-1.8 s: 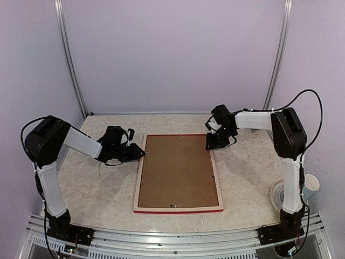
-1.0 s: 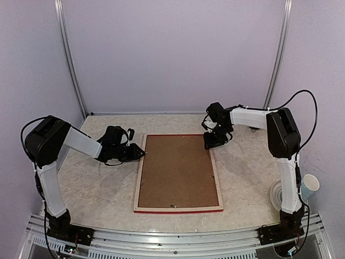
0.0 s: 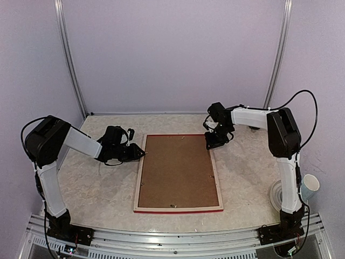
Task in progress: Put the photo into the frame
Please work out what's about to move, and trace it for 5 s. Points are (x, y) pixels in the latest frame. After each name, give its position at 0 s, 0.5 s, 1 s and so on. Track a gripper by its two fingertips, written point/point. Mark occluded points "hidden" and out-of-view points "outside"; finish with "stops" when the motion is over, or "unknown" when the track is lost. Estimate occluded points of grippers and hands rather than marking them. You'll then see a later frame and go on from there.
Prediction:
robot's left gripper: (141, 155)/(144, 154) (141, 155)/(145, 154) (137, 155)/(148, 152) (138, 154)/(152, 150) (144, 151)/(158, 148) (152, 145)/(167, 141) (157, 140)/(171, 135) (135, 137)/(150, 130) (129, 155)/(145, 148) (125, 171)/(141, 164) (129, 183)/(145, 175)
robot's right gripper: (208, 149)/(212, 148) (207, 149)/(215, 147) (207, 150)/(220, 149) (209, 161)/(221, 161) (208, 165)/(219, 167) (209, 168)/(220, 170) (207, 172)/(219, 174) (217, 162)/(230, 166) (220, 146)/(234, 152) (220, 135)/(234, 142) (217, 130)/(230, 136)

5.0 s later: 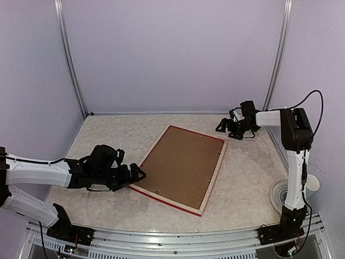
robot's left gripper: (129, 183)/(145, 175) (129, 191)/(146, 184) (132, 189)/(149, 182) (129, 182)/(146, 174) (125, 175)/(140, 167) (123, 167)/(139, 159) (124, 159)/(140, 152) (124, 156)/(140, 150) (122, 163)/(137, 157) (126, 162)/(141, 157) (128, 158)/(143, 154)
robot's right gripper: (217, 130)/(230, 136) (216, 130)/(227, 136) (214, 134)/(226, 139) (217, 139)/(229, 144) (218, 148)/(232, 152) (218, 156)/(233, 159) (217, 163)/(232, 165) (216, 165)/(232, 167) (214, 154)/(230, 157) (216, 149)/(229, 150) (217, 154)/(228, 154)

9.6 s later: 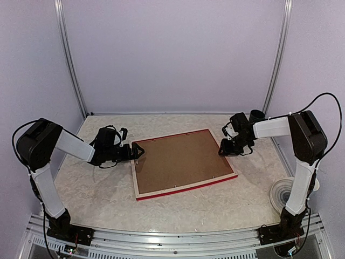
robot's left gripper: (130, 155)/(144, 152) (130, 156)/(144, 152) (130, 156)/(144, 152) (130, 156)/(144, 152) (130, 156)/(144, 152) (130, 156)/(143, 152) (130, 156)/(143, 152) (127, 161)/(142, 157) (131, 162)/(147, 157) (134, 155)/(150, 150) (134, 150)/(150, 145)
robot's right gripper: (220, 154)/(226, 154) (221, 153)/(225, 154) (220, 153)/(227, 154) (220, 153)/(226, 154) (222, 154)/(225, 154) (222, 154)/(225, 154) (219, 150)/(229, 152) (217, 155)/(230, 157) (217, 160)/(230, 162) (217, 164)/(230, 165) (216, 167)/(230, 168)

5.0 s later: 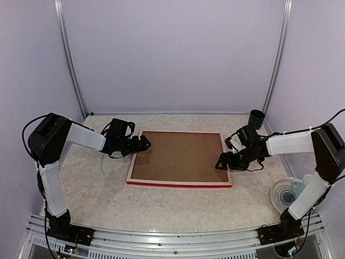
robot's left gripper: (135, 150)/(150, 145) (128, 152)/(144, 149) (126, 152)/(140, 150) (126, 151)/(140, 149) (126, 151)/(140, 149) (127, 150)/(141, 149) (128, 150)/(141, 149) (129, 150)/(141, 150) (129, 151)/(141, 151) (131, 151)/(141, 150) (132, 151)/(141, 150)

